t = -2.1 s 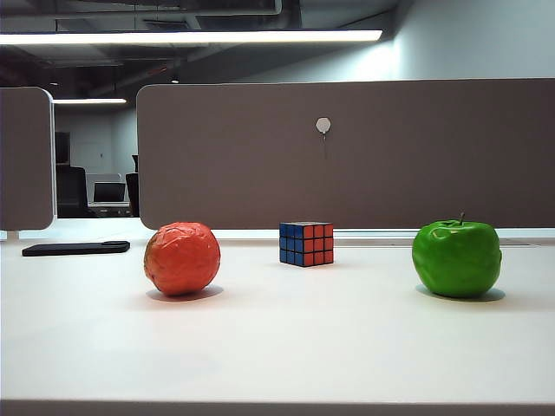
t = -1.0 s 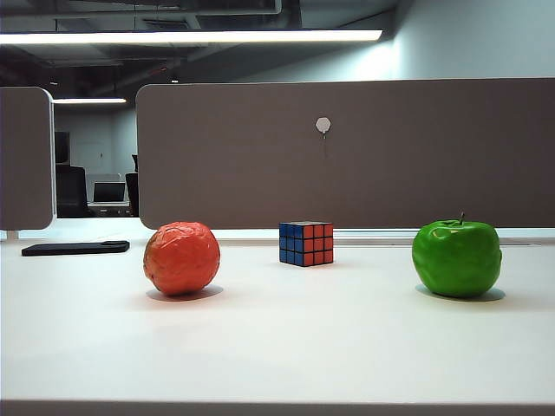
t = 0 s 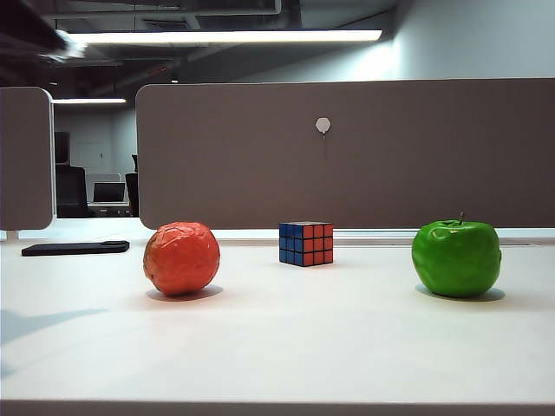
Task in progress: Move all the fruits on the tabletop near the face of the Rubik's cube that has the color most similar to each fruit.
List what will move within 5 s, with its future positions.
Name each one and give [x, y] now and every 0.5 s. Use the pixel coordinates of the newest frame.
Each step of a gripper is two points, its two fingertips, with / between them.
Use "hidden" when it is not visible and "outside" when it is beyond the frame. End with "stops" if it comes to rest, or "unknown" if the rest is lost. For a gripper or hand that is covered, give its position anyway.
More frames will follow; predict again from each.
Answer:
wrinkled orange fruit: [182, 259] [182, 259] [180, 254] [210, 248] [276, 244] [343, 240] stops
robot's left gripper: [53, 42]/[55, 41] [89, 155]/[136, 139] [141, 248]/[185, 239] [281, 227]/[319, 216] [324, 218]/[361, 208] [314, 212]/[359, 202] [223, 36]/[226, 35] outside outside outside outside

